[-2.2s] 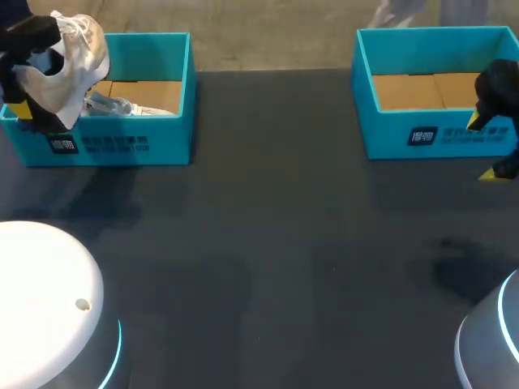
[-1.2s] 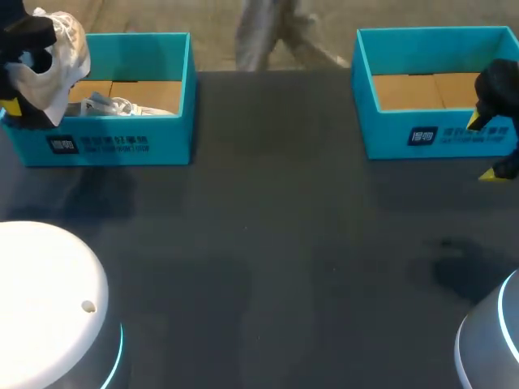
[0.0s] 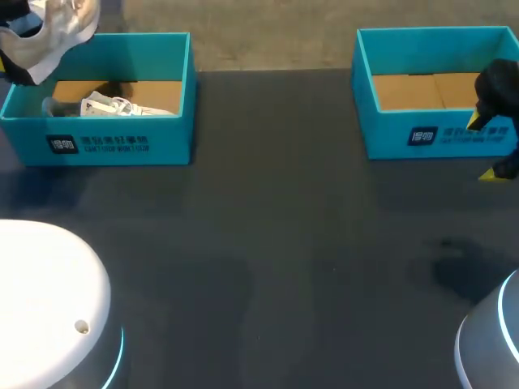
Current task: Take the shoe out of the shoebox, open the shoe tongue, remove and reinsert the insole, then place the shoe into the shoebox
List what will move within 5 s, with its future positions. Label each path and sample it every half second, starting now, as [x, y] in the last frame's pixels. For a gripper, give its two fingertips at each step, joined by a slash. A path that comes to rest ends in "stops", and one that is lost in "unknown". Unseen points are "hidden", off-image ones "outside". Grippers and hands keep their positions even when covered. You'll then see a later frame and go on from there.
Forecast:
beige and white sneaker: [45, 31] [47, 29] [49, 33] [50, 36] [56, 41] [69, 50] [79, 57] [81, 61] [83, 64] [84, 56] [89, 49]
robot's left gripper: [6, 63]/outside outside outside outside outside outside [13, 60]/[4, 59] [20, 70]/[12, 69] [21, 70]/[14, 68] [17, 57]/[9, 56] [25, 51]/[17, 50]

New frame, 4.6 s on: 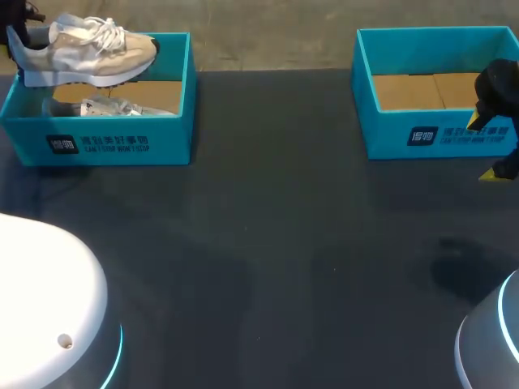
beige and white sneaker: [84, 54] [91, 48] [97, 42] [106, 49] [114, 57] [118, 72] [121, 80] stops
robot's left gripper: [18, 56]/[10, 55] [27, 50]/[19, 49] [37, 44]/[29, 44] [46, 46]/[39, 45] [56, 58]/[49, 57] [62, 70]/[55, 69] [68, 81]/[62, 80] [74, 87]/[56, 83] [85, 69]/[50, 64] [71, 53]/[34, 51] [52, 67]/[14, 64]

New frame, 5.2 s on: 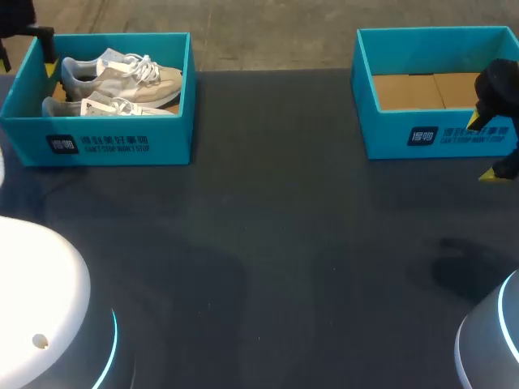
white sneaker with black N logo: [109, 122] [109, 122] [109, 122] [109, 122] [109, 122] [109, 122] [108, 119] [100, 104] [84, 74] [71, 47] [70, 41]
robot's left gripper: [48, 74]/[9, 70] [45, 79]/[5, 76] [48, 93]/[9, 92] [55, 103]/[27, 101] [61, 110]/[37, 108] [62, 120]/[38, 118] [57, 127]/[44, 125] [41, 113]/[35, 113] [20, 77]/[14, 76] [3, 47]/outside [0, 43]/outside

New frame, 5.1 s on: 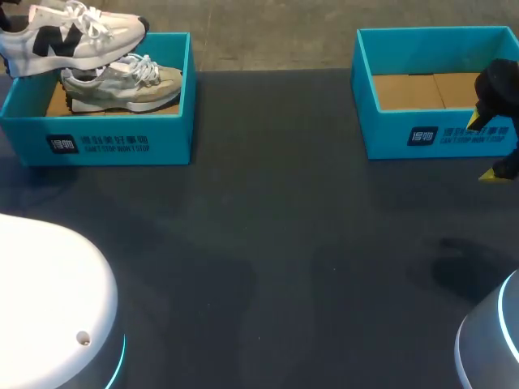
white sneaker with black N logo: [70, 41] [70, 41] [87, 50] [102, 62] [117, 74] [150, 81] [186, 102] [224, 135] [236, 145] [241, 153] [250, 173]
robot's left gripper: [0, 43]/outside [1, 43]/outside [17, 48]/[10, 47] [32, 69]/[25, 68] [41, 79]/[33, 79] [69, 82]/[61, 80] [105, 106]/[96, 106] [140, 139]/[131, 138] [149, 147]/[141, 145] [149, 147]/[141, 146] [163, 174]/[155, 173]

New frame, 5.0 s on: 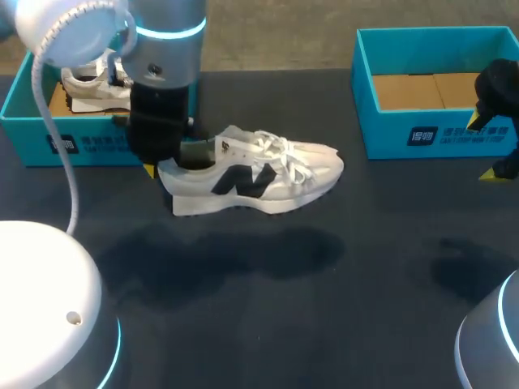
white sneaker with black N logo: [250, 173] [262, 216] [261, 240] [259, 239] [258, 241] [259, 242] [260, 244] stops
robot's left gripper: [163, 174]/[155, 173] [181, 215]/[174, 214] [185, 241]/[178, 240] [184, 243]/[177, 242] [186, 244]/[179, 243] [185, 244]/[179, 244] [195, 247]/[175, 246] [211, 238]/[168, 238] [209, 227]/[166, 229] [210, 202]/[167, 210] [200, 195]/[160, 206]

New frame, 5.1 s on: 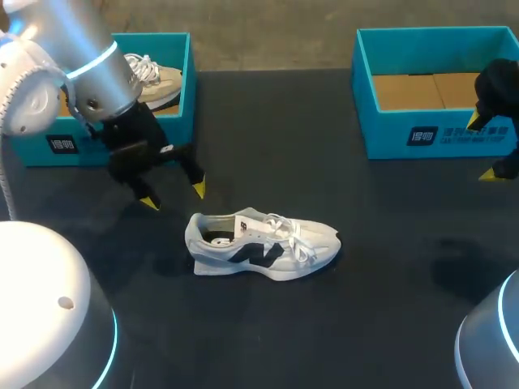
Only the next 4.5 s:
robot's left gripper: [200, 195]/[160, 206] [196, 192]/[155, 210] [178, 184]/[139, 211] [162, 188]/[135, 222] [142, 206]/[122, 244] [136, 219]/[120, 259] [134, 219]/[120, 260] [133, 219]/[120, 260] [131, 213]/[124, 251] [138, 214]/[131, 249]

